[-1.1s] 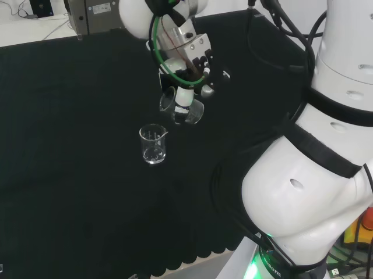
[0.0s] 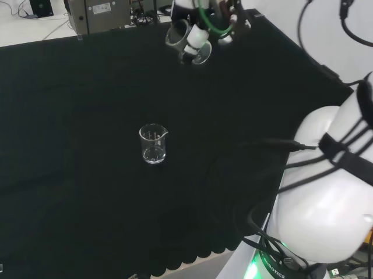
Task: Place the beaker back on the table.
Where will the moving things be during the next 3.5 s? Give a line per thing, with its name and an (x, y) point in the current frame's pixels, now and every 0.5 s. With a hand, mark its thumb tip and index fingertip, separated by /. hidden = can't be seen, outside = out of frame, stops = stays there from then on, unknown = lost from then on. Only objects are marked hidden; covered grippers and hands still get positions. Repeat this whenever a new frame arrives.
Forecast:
clear glass beaker: (188, 42) (186, 66) (174, 96) (168, 102) (163, 101) (160, 101) stops
five-fingered robot hand: (185, 60)/(174, 30) (182, 80)/(174, 52) (171, 109)/(162, 83) (165, 113)/(158, 88) (159, 112)/(154, 87) (154, 111)/(152, 87) (155, 108)/(149, 84) (159, 104)/(147, 78)

